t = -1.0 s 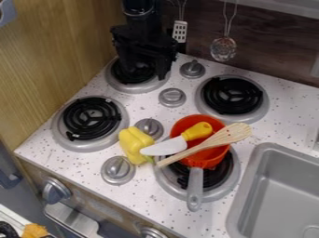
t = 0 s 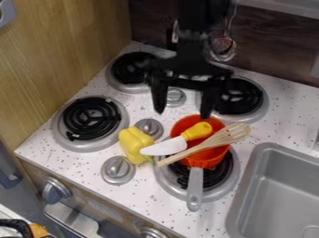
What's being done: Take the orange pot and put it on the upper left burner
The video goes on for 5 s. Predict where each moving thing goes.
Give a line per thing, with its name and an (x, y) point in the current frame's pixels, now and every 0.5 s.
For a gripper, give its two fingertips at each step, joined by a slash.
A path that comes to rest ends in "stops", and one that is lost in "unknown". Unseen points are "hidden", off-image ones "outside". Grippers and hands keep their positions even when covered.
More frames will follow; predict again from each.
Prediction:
orange pot with grey handle: (199, 148) (199, 148) (199, 148) (199, 148) (196, 148) (190, 148) (187, 141) (185, 114) (177, 82) (168, 70) (163, 71)
toy knife with yellow handle: (178, 140) (178, 140) (178, 140) (178, 140) (175, 141) (169, 145) (167, 139) (169, 109) (164, 78) (161, 65) (155, 65)
slotted wooden spatula: (211, 143) (211, 143) (211, 143) (211, 143) (208, 143) (201, 143) (199, 138) (196, 109) (189, 80) (179, 70) (172, 70)
black robot gripper: (159, 113)/(205, 118) (168, 163)/(218, 163) (167, 186)/(215, 185) (177, 194)/(223, 190) (181, 198)/(220, 194) (186, 199)/(211, 196) (185, 192)/(208, 188) (178, 159)/(201, 157) (161, 120)/(181, 123) (144, 100)/(161, 106) (137, 98)/(154, 104)

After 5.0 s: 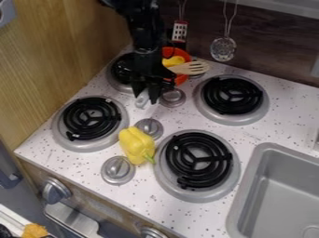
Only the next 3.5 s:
toy knife with yellow handle: (155, 65) (152, 64) (157, 65) (159, 64) (161, 64) stops
slotted wooden spatula: (172, 70) (168, 70) (176, 74) (184, 77) (193, 81) (197, 85) stops
black robot gripper: (137, 98)/(154, 104) (134, 97)/(149, 103) (126, 102)/(152, 109) (124, 94)/(152, 101) (122, 86)/(153, 93) (121, 82)/(155, 89) (123, 94)/(162, 100) (132, 115)/(174, 119)

